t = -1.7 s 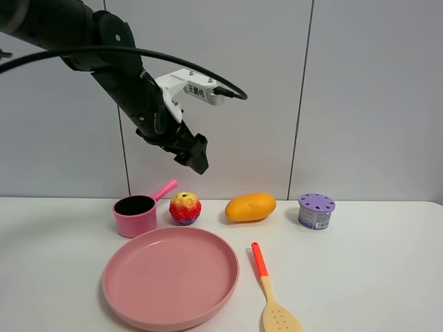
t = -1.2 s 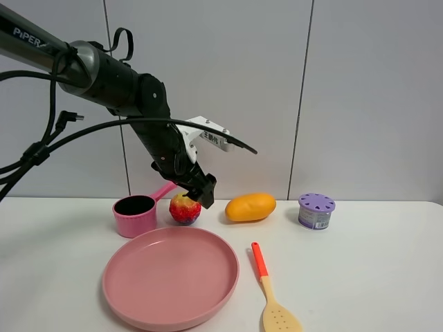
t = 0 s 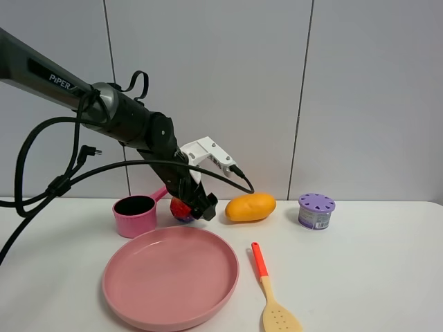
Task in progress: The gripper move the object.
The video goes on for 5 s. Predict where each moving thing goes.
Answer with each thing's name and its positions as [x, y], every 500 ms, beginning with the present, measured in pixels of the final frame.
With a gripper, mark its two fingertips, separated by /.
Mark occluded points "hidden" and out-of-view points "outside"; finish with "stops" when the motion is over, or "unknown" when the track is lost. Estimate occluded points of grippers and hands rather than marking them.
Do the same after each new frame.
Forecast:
red and yellow dimpled ball: [186, 207] [184, 208] [182, 208] [183, 209] [183, 208] [184, 209] [185, 186] [184, 151] [157, 169] [210, 177] [271, 193]
black robot gripper: [211, 218]/[192, 210] [209, 215]/[191, 209] [206, 212]/[190, 207] [203, 210]/[188, 206] [200, 218]/[185, 213] [198, 227]/[184, 218] [198, 206]/[183, 197] [199, 170]/[180, 163] [175, 188]/[154, 180] [231, 198]/[207, 191] [295, 211]/[272, 205]

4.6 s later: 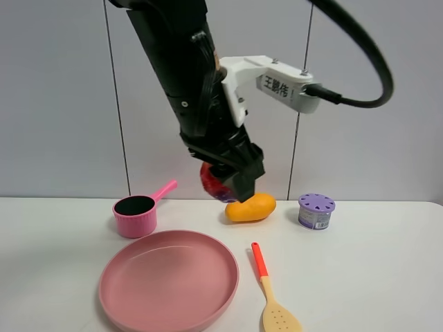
red and yellow dimpled ball: [226, 177] [281, 198] [327, 224] [338, 254] [340, 267] [339, 270] [339, 272] stops
black robot gripper: [247, 199]/[223, 192] [307, 214]/[284, 209] [356, 244]/[332, 238] [360, 281]/[336, 271] [358, 280]/[339, 269] [358, 257]/[345, 248] [328, 236]/[320, 229] [202, 220]/[196, 215] [76, 204]/[72, 201] outside outside

